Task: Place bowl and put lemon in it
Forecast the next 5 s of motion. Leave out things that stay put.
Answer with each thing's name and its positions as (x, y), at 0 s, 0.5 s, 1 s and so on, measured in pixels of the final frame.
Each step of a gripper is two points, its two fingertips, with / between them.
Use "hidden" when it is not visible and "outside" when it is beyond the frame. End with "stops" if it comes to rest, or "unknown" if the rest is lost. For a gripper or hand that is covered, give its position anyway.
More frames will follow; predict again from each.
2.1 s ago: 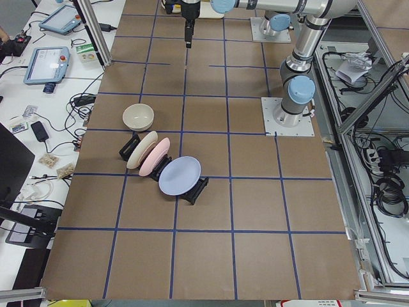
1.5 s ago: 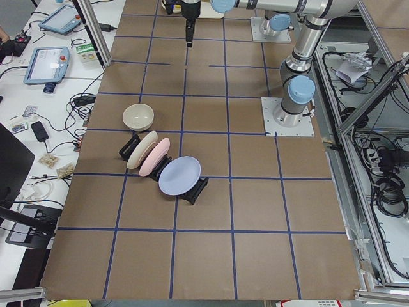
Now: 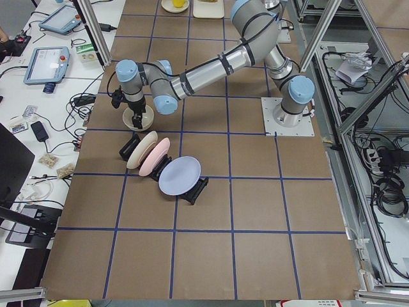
cream bowl: (138, 117) (138, 117) (138, 117) (138, 117) (140, 115) (144, 107) (150, 94) (156, 81) (170, 63) (180, 56) (184, 58)
right gripper: (138, 129)/(139, 122) (138, 130)/(139, 124) (139, 132)/(140, 125) (139, 132)/(140, 126) (140, 129)/(140, 126) (143, 120)/(143, 118) (148, 106)/(148, 103) (153, 91)/(153, 89) (167, 73)/(168, 70) (176, 66)/(176, 63) (178, 68)/(178, 64)

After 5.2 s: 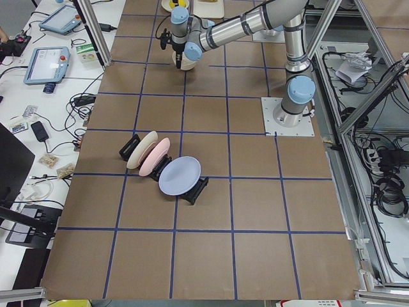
yellow lemon: (178, 4) (177, 20) (177, 35) (178, 47) (182, 53) (185, 56) (186, 58) stops
right gripper: (178, 68)/(179, 65) (181, 62)/(182, 58) (184, 56)/(185, 52) (187, 52)/(187, 48) (189, 50)/(189, 46) stops
left gripper: (176, 6)/(177, 2) (176, 23)/(177, 17) (176, 39)/(177, 33) (178, 51)/(178, 45) (181, 57)/(181, 50) (184, 60)/(184, 53) (184, 60)/(184, 53) (185, 60)/(184, 54) (181, 48)/(181, 42) (175, 31)/(176, 26) (171, 17)/(172, 13)

